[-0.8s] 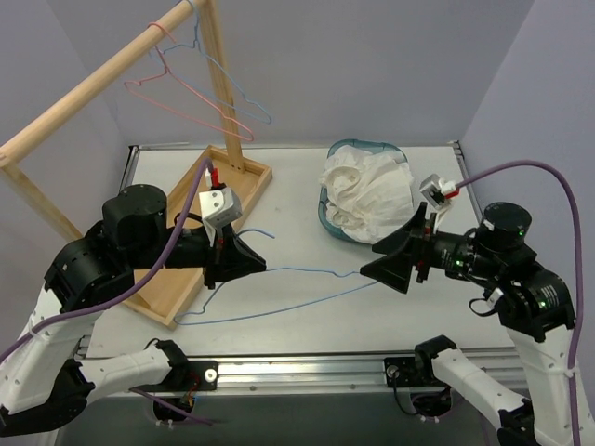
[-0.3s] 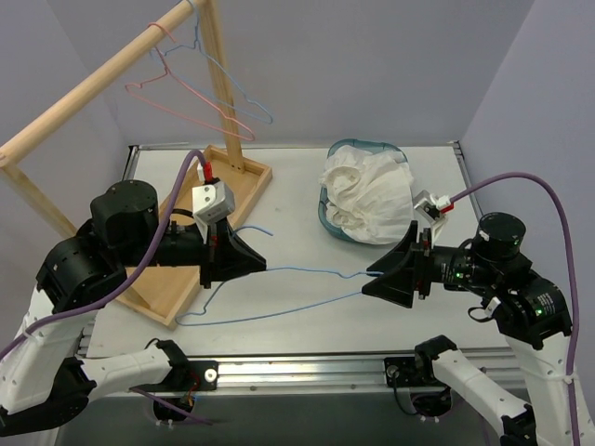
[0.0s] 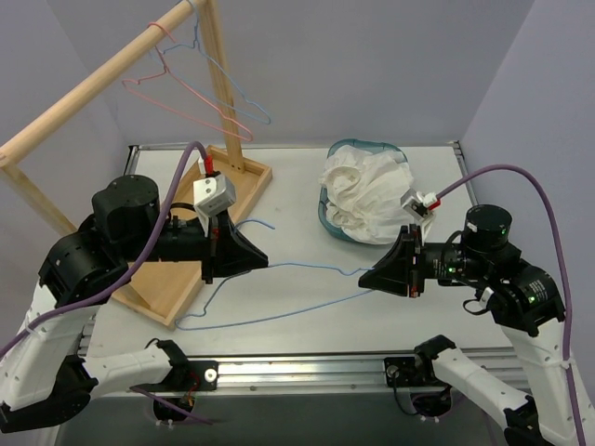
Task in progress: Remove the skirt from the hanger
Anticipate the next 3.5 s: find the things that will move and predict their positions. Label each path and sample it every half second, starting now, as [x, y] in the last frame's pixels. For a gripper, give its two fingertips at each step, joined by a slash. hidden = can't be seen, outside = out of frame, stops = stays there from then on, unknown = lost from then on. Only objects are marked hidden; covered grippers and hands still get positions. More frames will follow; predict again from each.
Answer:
blue wire hanger: [266, 287] [277, 255] [262, 223] [193, 168] [155, 142] [151, 125] [156, 113] [161, 119]
robot's left gripper: [270, 262]/[270, 263] [226, 208]/[257, 229] [177, 221]/[214, 231] [210, 259]/[239, 268] [209, 261]/[237, 272] [214, 263]/[242, 273] [219, 262]/[246, 273] [227, 260]/[255, 270]
robot's right gripper: [358, 281]/[358, 281] [352, 256]/[352, 256] [324, 207]/[324, 207] [236, 154]/[236, 154] [200, 138]/[200, 138] [193, 113]/[193, 113] [216, 113]/[216, 113] [225, 137]/[234, 129]

